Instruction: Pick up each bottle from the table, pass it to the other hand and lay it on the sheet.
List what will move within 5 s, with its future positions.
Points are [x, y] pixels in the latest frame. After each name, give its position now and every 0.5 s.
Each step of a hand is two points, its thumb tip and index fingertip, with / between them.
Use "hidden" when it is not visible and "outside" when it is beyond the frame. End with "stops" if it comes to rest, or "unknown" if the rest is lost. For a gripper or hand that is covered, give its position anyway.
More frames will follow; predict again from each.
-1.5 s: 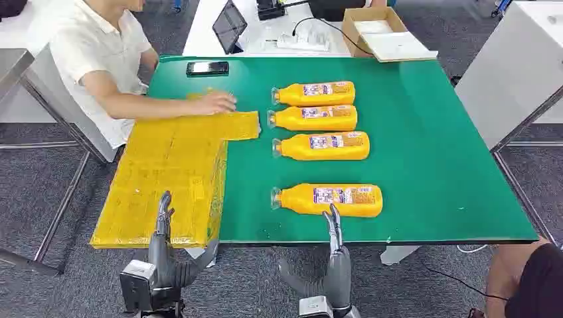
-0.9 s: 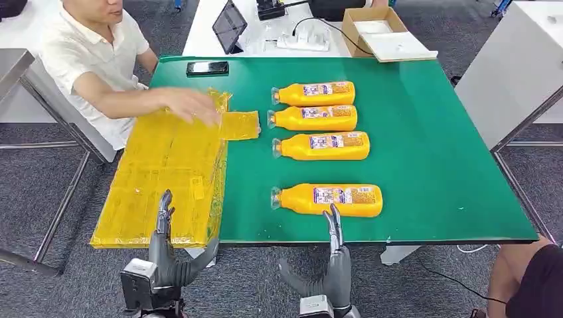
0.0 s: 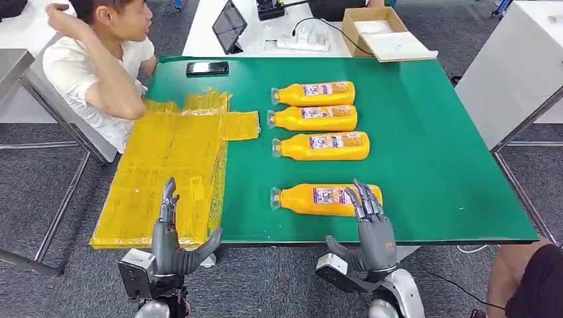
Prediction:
orange detergent bottle: [329, 199] [329, 199] [329, 199] [329, 199] [327, 196] [324, 193] [322, 190] [311, 197] [296, 194] [267, 201] [210, 226]
left robot hand: [220, 229]/[172, 178] [222, 229]/[176, 178] [224, 229]/[180, 178] [227, 230]/[185, 177] [232, 230]/[192, 176] [235, 232]/[195, 177] [234, 231]/[195, 177] [224, 228]/[184, 184] [216, 230]/[180, 193] [228, 235]/[194, 189] [230, 234]/[203, 181]
right robot hand: [328, 237]/[347, 189] [338, 235]/[352, 188] [347, 234]/[356, 187] [353, 226]/[359, 180] [347, 217]/[357, 171] [341, 211]/[352, 171] [339, 206]/[349, 174] [334, 220]/[339, 187] [320, 227]/[334, 184] [291, 230]/[304, 188] [251, 253]/[245, 208]
human hand (white-shirted person's right hand) on the left: [64, 14]/[68, 6] [124, 24]/[127, 21] [184, 35]/[187, 36] [232, 74]/[237, 79] [231, 74]/[236, 80] [230, 77]/[236, 82] [230, 78]/[235, 83] [230, 76]/[235, 81] stops

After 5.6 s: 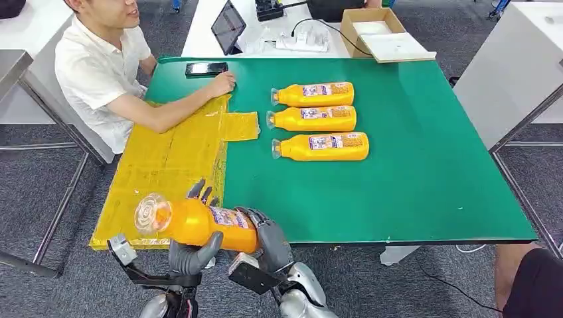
orange detergent bottle: [202, 224] [208, 219] [208, 213] [203, 201] [198, 189] [194, 177] [191, 189] [186, 193] stops
left robot hand: [219, 233]/[202, 180] [216, 229]/[201, 191] [219, 211]/[192, 189] [215, 203]/[195, 176] [211, 196]/[198, 164] [208, 188]/[201, 151] [207, 203]/[212, 168] [204, 208]/[210, 170] [208, 211]/[210, 164] [208, 215]/[208, 166] [205, 215]/[201, 165]
right robot hand: [244, 255]/[238, 208] [220, 262]/[231, 205] [229, 252]/[235, 195] [250, 251]/[256, 192] [272, 250]/[278, 190] [294, 249]/[299, 187] [293, 247]/[295, 186] [295, 244]/[298, 185] [303, 242]/[308, 183] [311, 239]/[318, 183] [311, 239]/[319, 184]

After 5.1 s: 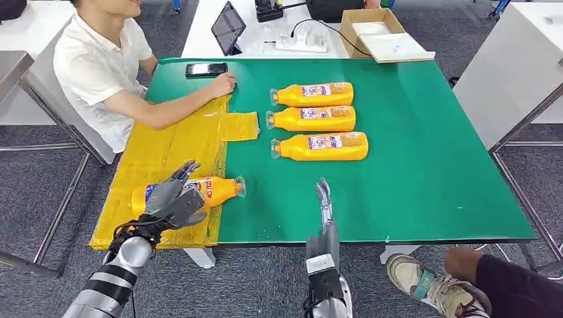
orange detergent bottle: [186, 193] [186, 193] [186, 193] [186, 193] [186, 193] [185, 176] [189, 129] [199, 96] stops
orange detergent bottle: [323, 146] [323, 146] [323, 146] [323, 146] [327, 174] [330, 191] [330, 190] [328, 188] [321, 184] [306, 179] [290, 174]
left robot hand: [204, 214]/[199, 164] [198, 208]/[183, 160] [192, 202]/[167, 155] [186, 196]/[151, 150] [188, 209]/[151, 162] [192, 215]/[154, 165] [201, 212]/[165, 161] [209, 217]/[176, 163] [213, 222]/[180, 168] [215, 224]/[181, 173] [216, 226]/[181, 177]
right robot hand: [311, 239]/[318, 184] [310, 235]/[325, 179] [309, 231]/[331, 175] [309, 227]/[337, 171] [313, 221]/[339, 171] [324, 215]/[343, 168] [339, 209]/[349, 165] [341, 204]/[348, 164] [333, 201]/[339, 162] [317, 202]/[324, 163] [302, 203]/[310, 163]
human hand (white-shirted person's right hand) on the left: [231, 74]/[237, 79] [247, 94]/[255, 100] [264, 114]/[273, 121] [280, 134]/[291, 142] [274, 159]/[280, 174] [248, 162]/[252, 180] [220, 121]/[228, 133] [233, 97]/[240, 102] [238, 112]/[243, 118] stops
human hand on the right: outside outside outside outside outside outside [556, 155]/[550, 151] [553, 158]/[545, 158] [551, 160]/[544, 163] outside outside

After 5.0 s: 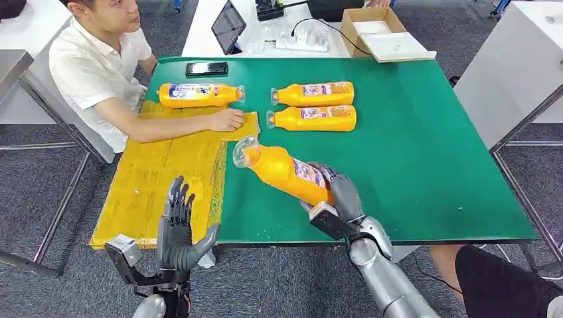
orange detergent bottle: [290, 174] [245, 194] [210, 208] [201, 209] [198, 206] [196, 194] [198, 183] [200, 179] [201, 181] stops
left robot hand: [216, 226]/[181, 177] [241, 237]/[207, 176] [241, 231]/[212, 172] [232, 225]/[210, 177] [226, 220]/[200, 189] [217, 208]/[186, 181] [202, 201]/[194, 164] [199, 195]/[204, 161] [203, 198]/[208, 157] [211, 202]/[213, 155] [217, 195]/[209, 147]
right robot hand: [302, 203]/[310, 163] [265, 224]/[266, 179] [240, 241]/[232, 190] [228, 247]/[225, 192] [220, 252]/[227, 195] [232, 254]/[242, 191] [260, 252]/[268, 181] [271, 246]/[275, 179] [273, 243]/[276, 181] [276, 239]/[280, 182] [278, 237]/[282, 182]
human hand (white-shirted person's right hand) on the left: [238, 111]/[243, 117] [238, 111]/[243, 117] [238, 111]/[244, 117] [238, 111]/[244, 117] [238, 111]/[244, 117] [238, 111]/[244, 117] [238, 111]/[244, 117] [238, 111]/[244, 117] [238, 111]/[244, 117] [239, 111]/[244, 117] [251, 110]/[257, 115]
human hand on the right: outside outside outside outside outside outside outside [517, 286]/[480, 299] [513, 294]/[474, 307] [526, 281]/[489, 298] [537, 264]/[502, 286]

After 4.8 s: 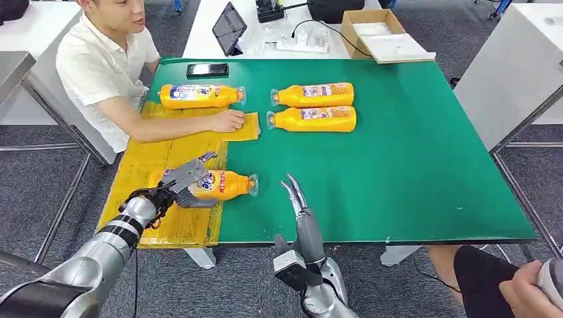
orange detergent bottle: [201, 184] [201, 184] [201, 184] [201, 184] [191, 162] [201, 117] stops
orange detergent bottle: [314, 119] [314, 119] [329, 173] [331, 193] [331, 199] [331, 198] [331, 198] [333, 197] [323, 197] [305, 196] [284, 196]
left robot hand: [216, 202]/[216, 155] [218, 185]/[199, 136] [192, 184]/[154, 140] [198, 215]/[153, 168] [207, 223]/[160, 172] [198, 217]/[135, 173] [205, 220]/[157, 173] [204, 220]/[157, 175] [216, 230]/[175, 184] [236, 245]/[205, 199] [253, 256]/[228, 208]
right robot hand: [278, 236]/[282, 182] [278, 237]/[282, 183] [297, 242]/[312, 181] [319, 227]/[350, 175] [333, 218]/[349, 170] [341, 220]/[350, 175] [352, 219]/[362, 174] [357, 219]/[364, 180] [347, 221]/[353, 183] [328, 224]/[335, 184] [306, 228]/[315, 185]
human hand (white-shirted person's right hand) on the left: [239, 112]/[245, 118] [269, 108]/[276, 112] [286, 161]/[295, 170] [282, 168]/[286, 184] [225, 159]/[234, 174] [231, 109]/[238, 119] [233, 138]/[238, 144] stops
human hand on the right: [537, 264]/[502, 286] outside outside outside [560, 161]/[554, 156] outside outside [560, 159]/[557, 151] outside outside outside

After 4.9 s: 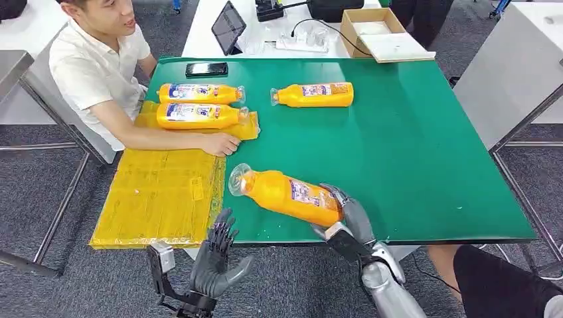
orange detergent bottle: [290, 196] [257, 198] [207, 221] [194, 217] [195, 213] [199, 216] [199, 203] [191, 194] [183, 185] stops
left robot hand: [252, 256]/[229, 210] [259, 255]/[225, 200] [248, 233]/[207, 174] [238, 226]/[194, 170] [228, 229]/[214, 188] [224, 230]/[211, 193] [222, 215]/[185, 180] [206, 208]/[185, 172] [189, 201]/[185, 165] [184, 200]/[186, 163] [192, 200]/[189, 161]
right robot hand: [312, 227]/[321, 184] [281, 231]/[290, 188] [238, 251]/[232, 204] [229, 253]/[223, 200] [225, 256]/[225, 197] [236, 262]/[236, 206] [298, 245]/[298, 194] [317, 236]/[318, 186] [336, 227]/[338, 178] [344, 224]/[347, 178] [346, 226]/[351, 185]
human hand on the right: outside outside outside outside outside outside outside outside [481, 282]/[449, 293] [498, 276]/[457, 286] [530, 276]/[492, 285]

